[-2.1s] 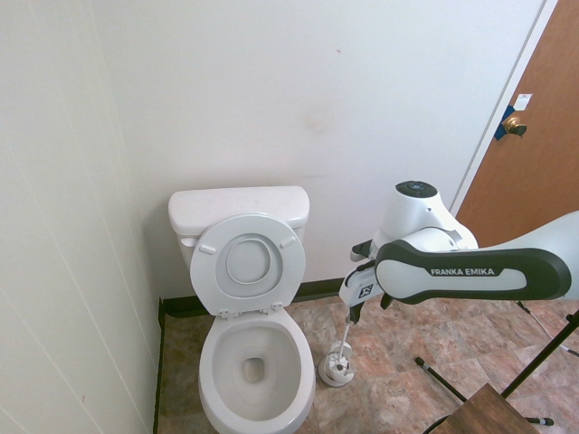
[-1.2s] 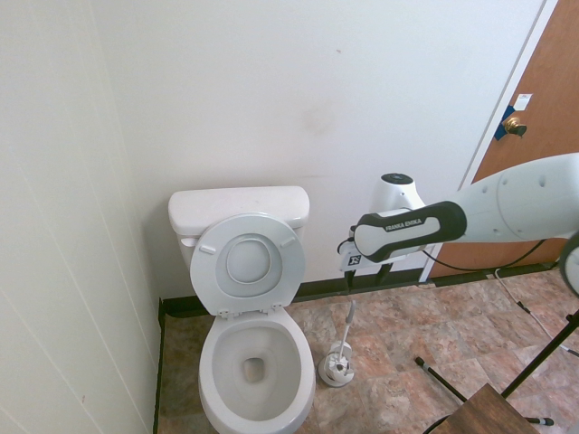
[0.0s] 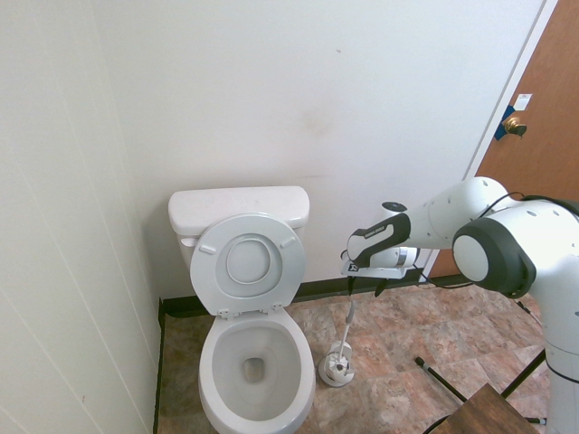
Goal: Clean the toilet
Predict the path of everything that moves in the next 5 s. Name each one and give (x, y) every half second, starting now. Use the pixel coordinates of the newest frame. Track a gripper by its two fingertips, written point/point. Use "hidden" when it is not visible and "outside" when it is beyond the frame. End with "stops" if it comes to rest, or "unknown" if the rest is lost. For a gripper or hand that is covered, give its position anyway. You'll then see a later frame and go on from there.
white toilet brush: (343, 342) (343, 342) (343, 342) (343, 342) (343, 342) (341, 341) (344, 342) (350, 342) (365, 327) (373, 314) (343, 307)
gripper: (350, 295)/(375, 297) (342, 304)/(366, 306) (338, 312)/(363, 313) (338, 315)/(360, 317) (340, 317)/(356, 318) (342, 317)/(350, 317) (347, 319)/(353, 319) (355, 321)/(361, 321) (369, 307)/(375, 306) (377, 293)/(384, 290) (352, 286)/(360, 283)

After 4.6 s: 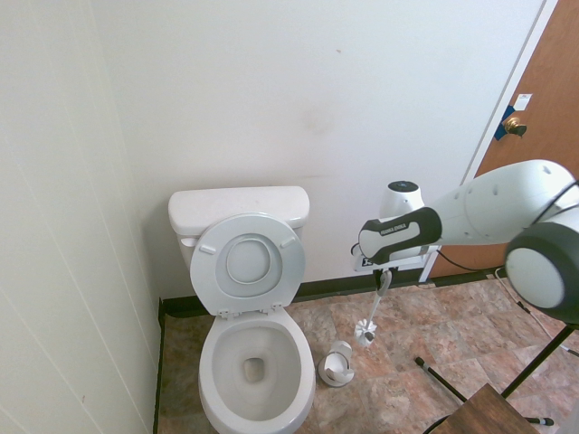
white toilet brush: (373, 313) (335, 306) (304, 318) (273, 330) (252, 342) (258, 348) (265, 354) (275, 351) (278, 337) (261, 327) (254, 325)
gripper: (378, 291)/(385, 288) (346, 285)/(354, 282) (314, 296)/(322, 293) (282, 308)/(289, 305) (260, 318)/(266, 316) (264, 325)/(271, 322) (268, 332)/(275, 329) (280, 330)/(287, 328) (286, 313)/(293, 310) (267, 300)/(274, 299) (258, 298)/(265, 296)

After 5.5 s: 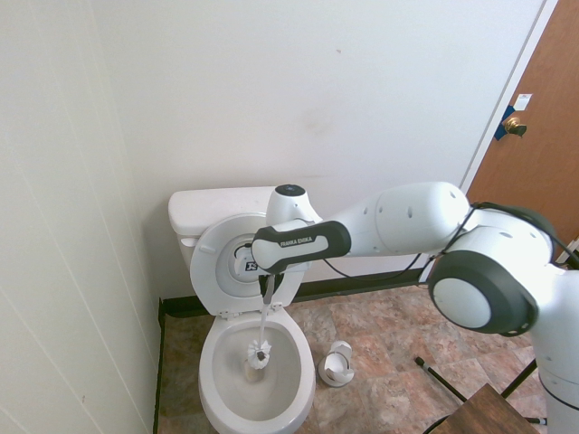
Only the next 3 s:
white toilet brush: (262, 327) (302, 300) (336, 287) (351, 296) (359, 314) (353, 325) (348, 335)
gripper: (264, 298)/(272, 296) (310, 271)/(319, 269) (346, 259)/(355, 259) (359, 268)/(366, 269) (365, 285)/(371, 286) (358, 298)/(365, 299) (353, 308)/(359, 309)

